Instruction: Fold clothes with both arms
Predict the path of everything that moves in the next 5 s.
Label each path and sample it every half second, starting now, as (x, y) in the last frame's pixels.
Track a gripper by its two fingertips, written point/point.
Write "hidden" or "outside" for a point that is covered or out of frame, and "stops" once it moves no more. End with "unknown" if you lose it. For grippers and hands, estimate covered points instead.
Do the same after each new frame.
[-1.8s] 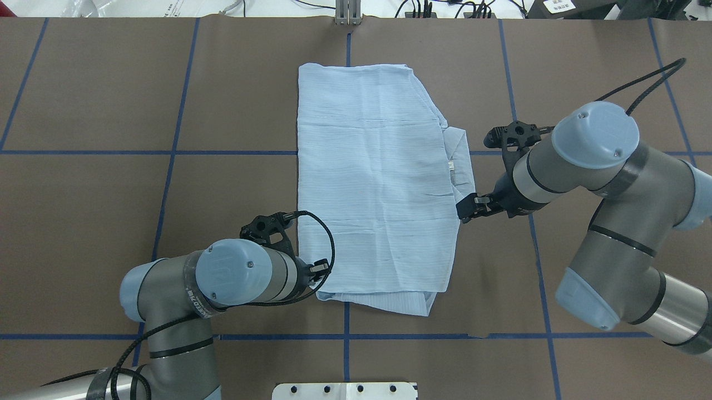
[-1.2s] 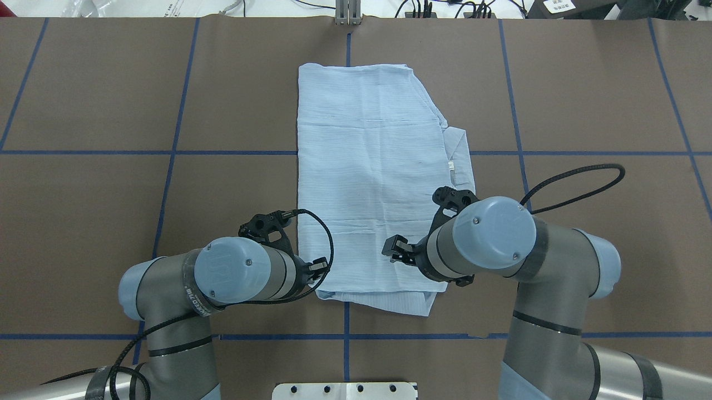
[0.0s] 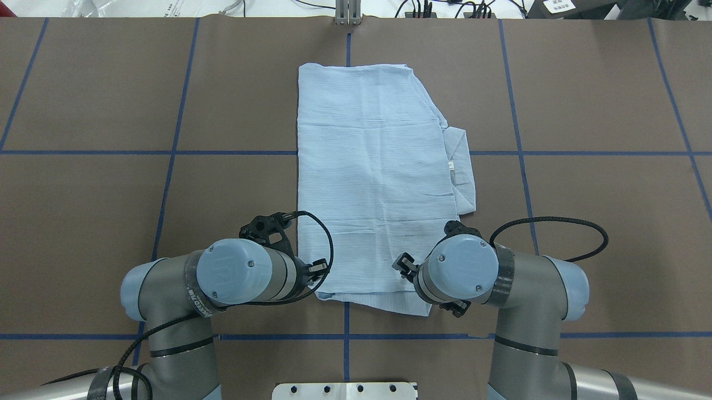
robot's left gripper: (310, 280)/(311, 280) (310, 280)/(310, 280) (310, 280)/(310, 280) (309, 279)/(310, 279) (309, 279)/(309, 279) (309, 279)/(309, 279) (309, 279)/(309, 279) (308, 279)/(309, 279) (309, 278)/(310, 278) (302, 282)/(302, 282) (298, 291)/(298, 291)
robot's right gripper: (406, 275)/(441, 302) (408, 278)/(437, 301) (408, 279)/(436, 300) (410, 282)/(431, 298) (410, 283)/(430, 298) (411, 284)/(431, 299) (417, 289)/(424, 295) (419, 292)/(419, 292) (417, 290)/(418, 290) (422, 293)/(422, 293) (419, 301)/(419, 302)

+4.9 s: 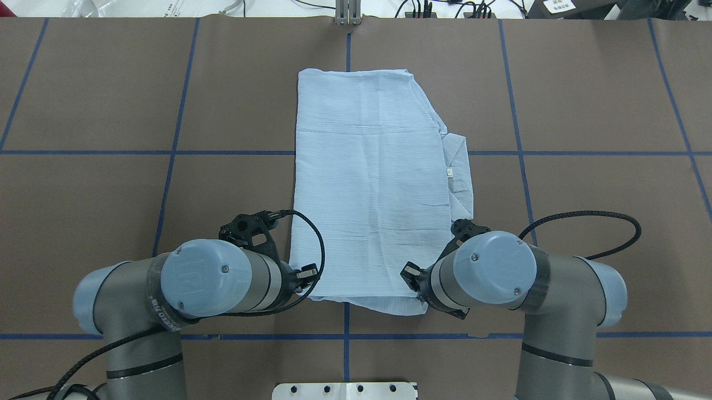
light blue shirt: (376, 193) (374, 233) (370, 271) (368, 278) (371, 251) (372, 240) (372, 230) (371, 220) (371, 217) (365, 211) (362, 209)
robot's left gripper: (298, 289)/(298, 289) (302, 320)/(302, 320) (287, 379)/(287, 379) (284, 377)/(285, 377) (275, 281)/(276, 281) (297, 225)/(297, 224) (301, 180)/(302, 180) (300, 160)/(300, 160) (301, 159)/(301, 159) (293, 151)/(294, 150) (269, 145)/(297, 136)
robot's right gripper: (420, 299)/(420, 299) (418, 329)/(418, 329) (417, 379)/(417, 380) (415, 353)/(415, 353) (408, 258)/(408, 258) (404, 187)/(404, 187) (407, 159)/(407, 159) (400, 153)/(400, 153) (393, 150)/(393, 150) (390, 139)/(402, 146) (379, 121)/(413, 140)

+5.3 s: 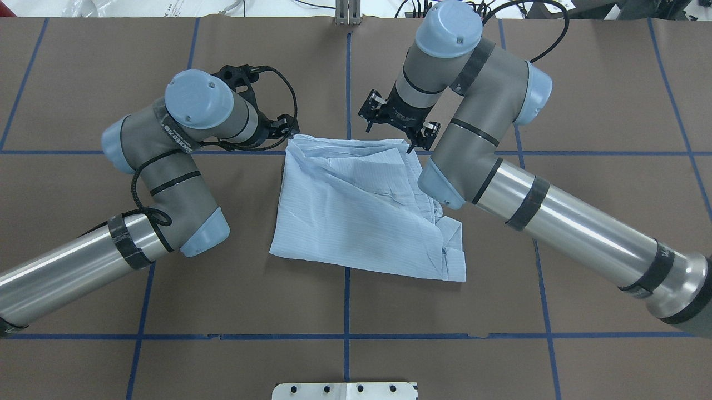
robot's left gripper: (253, 145)/(290, 135) (232, 144)/(270, 137) (229, 144)/(267, 138) (229, 145)/(267, 138) (229, 145)/(267, 138) (229, 145)/(267, 138) (229, 146)/(267, 139) (230, 146)/(268, 139) (225, 139)/(263, 132) (219, 132)/(258, 125) (216, 128)/(254, 121)
robot's right gripper: (371, 130)/(408, 149) (377, 166)/(416, 171) (383, 183)/(420, 181) (389, 189)/(412, 188) (393, 191)/(414, 189) (402, 188)/(405, 188) (410, 167)/(410, 167) (417, 158)/(418, 158) (394, 153)/(426, 152) (375, 168)/(413, 164) (355, 158)/(392, 154)

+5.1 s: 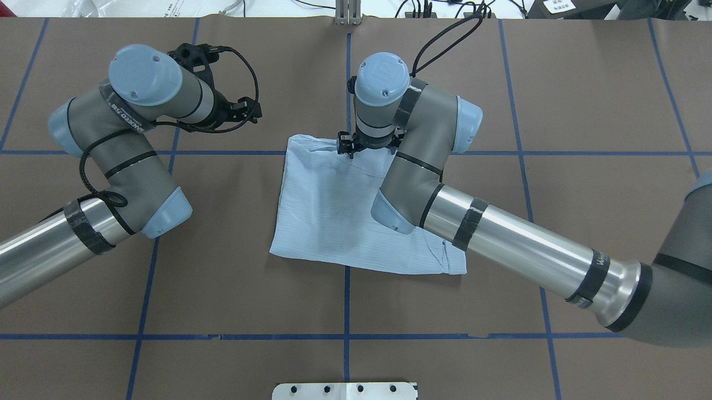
robot's left gripper: (216, 128)/(254, 120) (216, 128)/(254, 120) (205, 119)/(244, 112) (106, 90)/(148, 92) outside outside outside outside outside stops
robot's right gripper: (353, 155)/(391, 151) (350, 126)/(387, 122) (369, 89)/(407, 88) (475, 64)/(515, 58) (617, 72)/(656, 62) (699, 106)/outside outside outside outside outside outside

